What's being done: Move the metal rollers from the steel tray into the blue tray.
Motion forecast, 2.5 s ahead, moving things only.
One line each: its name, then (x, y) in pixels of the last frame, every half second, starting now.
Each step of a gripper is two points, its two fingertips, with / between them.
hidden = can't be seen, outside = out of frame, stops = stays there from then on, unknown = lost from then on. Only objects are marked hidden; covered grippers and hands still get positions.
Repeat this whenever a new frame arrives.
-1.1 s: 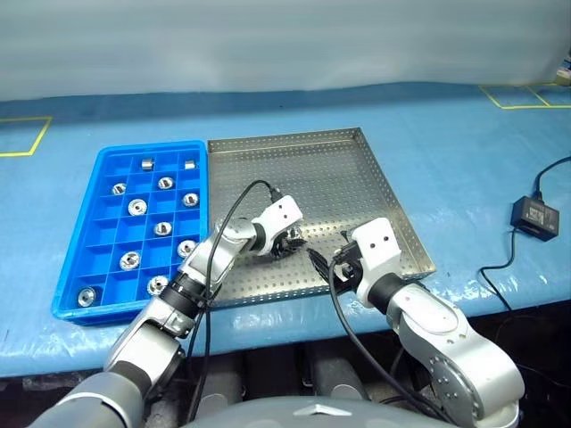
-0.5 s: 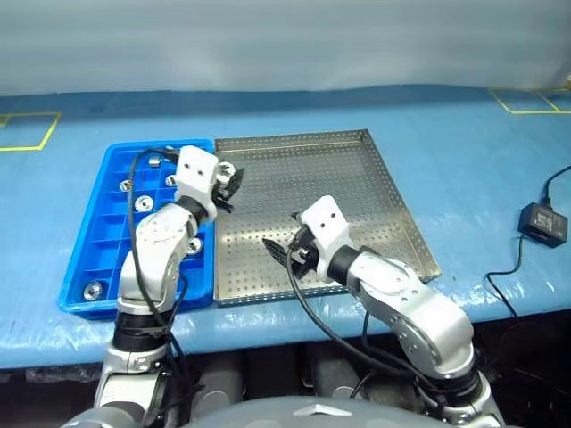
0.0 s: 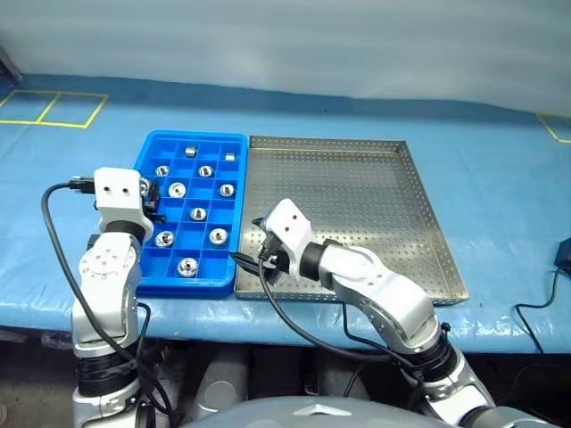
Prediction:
metal roller: (141, 186) (135, 207) (146, 202) (137, 213) (131, 216) (127, 218)
left gripper: (156, 180)/(133, 180) (148, 202)/(126, 202) (161, 193)/(132, 193) (166, 194)/(118, 193) (223, 215)/(183, 203) (269, 232)/(236, 210)
right gripper: (229, 254)/(252, 221) (230, 256)/(252, 224) (235, 255)/(258, 226) (243, 252)/(269, 225) (270, 243)/(299, 223) (291, 236)/(322, 222)

